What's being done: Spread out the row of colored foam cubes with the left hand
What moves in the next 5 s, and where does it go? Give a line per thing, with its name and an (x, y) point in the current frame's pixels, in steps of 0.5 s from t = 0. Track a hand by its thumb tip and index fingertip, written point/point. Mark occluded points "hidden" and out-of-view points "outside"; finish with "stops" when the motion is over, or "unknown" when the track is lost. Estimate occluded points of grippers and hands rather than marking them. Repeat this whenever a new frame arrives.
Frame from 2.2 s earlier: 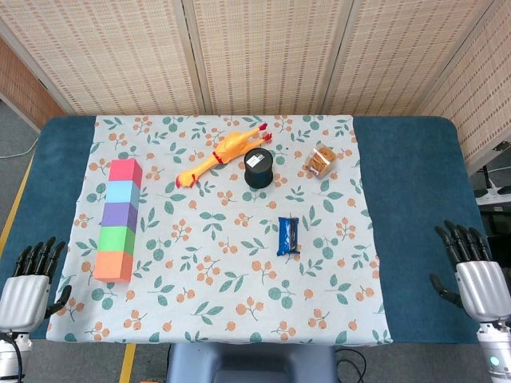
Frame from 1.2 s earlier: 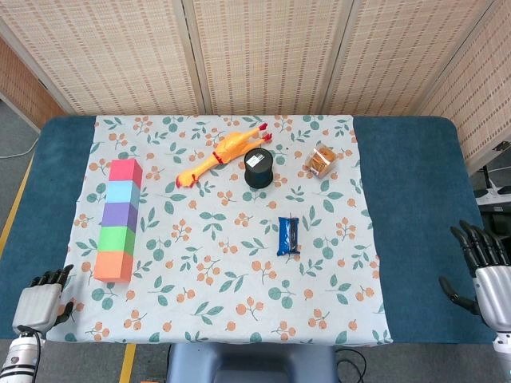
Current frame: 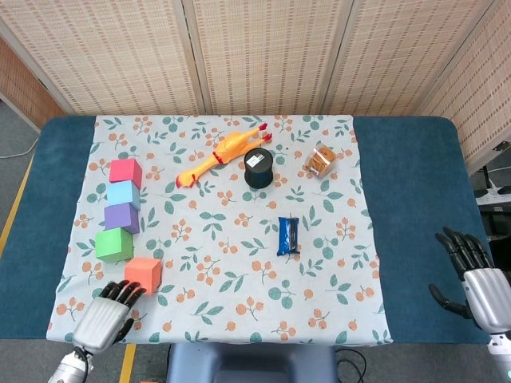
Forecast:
orange foam cube: (143, 275) (145, 266) (145, 266) (146, 267) (148, 266) (188, 263) (211, 260) stops
green foam cube: (114, 245) (115, 245) (115, 245) (115, 245) (115, 245) (115, 245) (115, 245) (115, 245) (114, 245) (98, 250) (87, 254)
left robot hand: (132, 320)/(145, 290) (138, 322)/(154, 282) (132, 298)/(148, 259) (137, 286)/(151, 247) (142, 280)/(154, 243) (180, 277)/(192, 240) (196, 275)/(211, 238) (166, 270)/(178, 233) (140, 268)/(149, 229) (110, 273)/(118, 234) (96, 271)/(100, 230)
right robot hand: (430, 285)/(437, 235) (430, 286)/(435, 235) (425, 289)/(427, 238) (426, 288)/(429, 238) (426, 286)/(430, 237) (426, 286)/(429, 235) (425, 287)/(428, 236) (423, 290)/(425, 239) stops

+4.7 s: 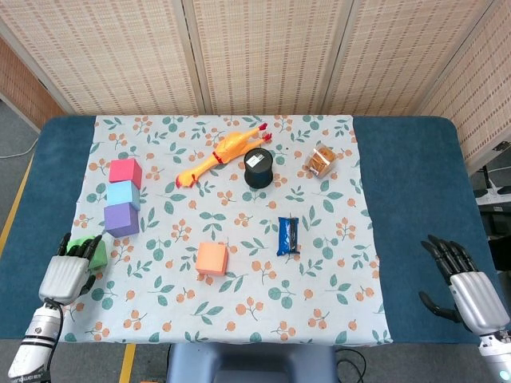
purple foam cube: (121, 219) (121, 219) (121, 219) (121, 219) (125, 219) (145, 221) (167, 229) (175, 231) stops
left robot hand: (93, 276)/(101, 236) (97, 267)/(100, 226) (108, 239)/(104, 196) (104, 241)/(99, 199) (113, 244)/(109, 203) (139, 252)/(141, 210) (164, 263)/(174, 222) (160, 249)/(165, 208) (157, 225)/(153, 183) (166, 219)/(168, 180) (162, 214)/(160, 175)

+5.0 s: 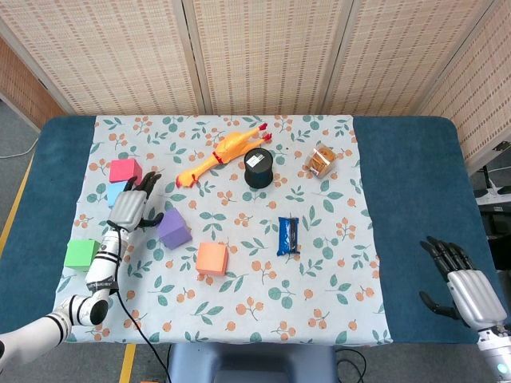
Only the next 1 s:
light blue foam cube: (124, 197) (123, 197) (111, 201)
left robot hand: (162, 214)/(160, 175) (155, 210)/(153, 171) (133, 213)/(130, 173)

